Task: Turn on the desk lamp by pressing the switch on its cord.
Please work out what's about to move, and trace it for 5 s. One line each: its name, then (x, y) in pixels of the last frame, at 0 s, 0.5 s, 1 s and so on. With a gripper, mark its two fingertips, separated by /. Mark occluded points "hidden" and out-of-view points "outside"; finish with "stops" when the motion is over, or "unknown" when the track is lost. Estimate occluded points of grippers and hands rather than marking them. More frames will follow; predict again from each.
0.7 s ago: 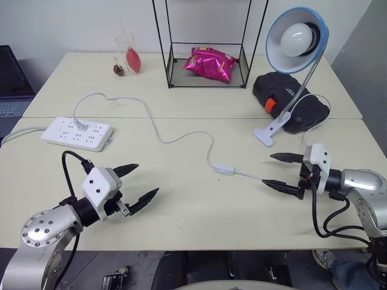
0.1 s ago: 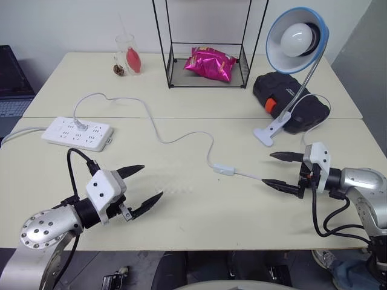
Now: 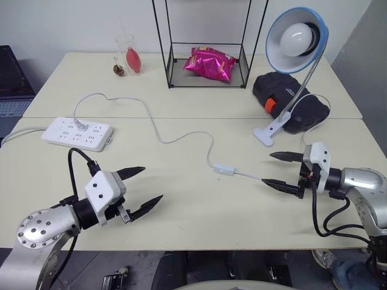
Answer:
white inline cord switch: (223, 170) (223, 170) (223, 170) (223, 170) (223, 170) (223, 170) (220, 166) (215, 167) (212, 169) (210, 171) (209, 172)
left gripper: (146, 168)/(163, 195) (154, 167)/(170, 198) (162, 166)/(176, 200) (167, 169)/(179, 204) (167, 172)/(179, 206) (167, 175)/(178, 208) (166, 160)/(180, 193) (181, 152)/(192, 186) (197, 151)/(204, 185) (206, 148)/(211, 181) (209, 152)/(212, 182)
right gripper: (269, 155)/(261, 179) (262, 155)/(255, 180) (254, 155)/(249, 181) (244, 157)/(239, 179) (237, 161)/(233, 178) (230, 166)/(227, 177) (227, 165)/(224, 173) (223, 165)/(221, 174) (220, 166)/(218, 175) (218, 167)/(216, 177) (216, 168)/(215, 178)

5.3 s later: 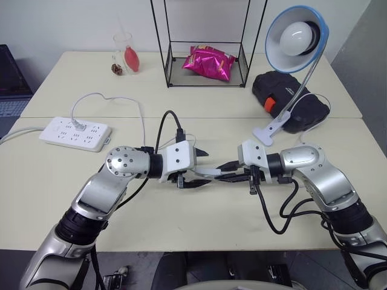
white inline cord switch: (208, 172) (207, 173) (207, 176) (206, 173) (206, 172) (205, 172) (205, 173) (206, 173) (208, 170) (211, 167) (213, 161)
left gripper: (209, 155)/(212, 181) (213, 170)/(215, 179) (212, 172)/(214, 182) (212, 168)/(213, 179) (207, 163)/(209, 180) (207, 166)/(208, 180) (207, 169)/(208, 180) (202, 167)/(204, 179) (196, 158)/(198, 176) (190, 150)/(193, 173) (181, 153)/(187, 176)
right gripper: (215, 169)/(214, 178) (215, 169)/(213, 178) (213, 171)/(213, 180) (213, 169)/(212, 178) (213, 169)/(211, 178) (213, 169)/(211, 179) (213, 169)/(211, 179) (214, 169)/(212, 178) (216, 166)/(214, 176) (219, 164)/(216, 173) (226, 154)/(223, 168)

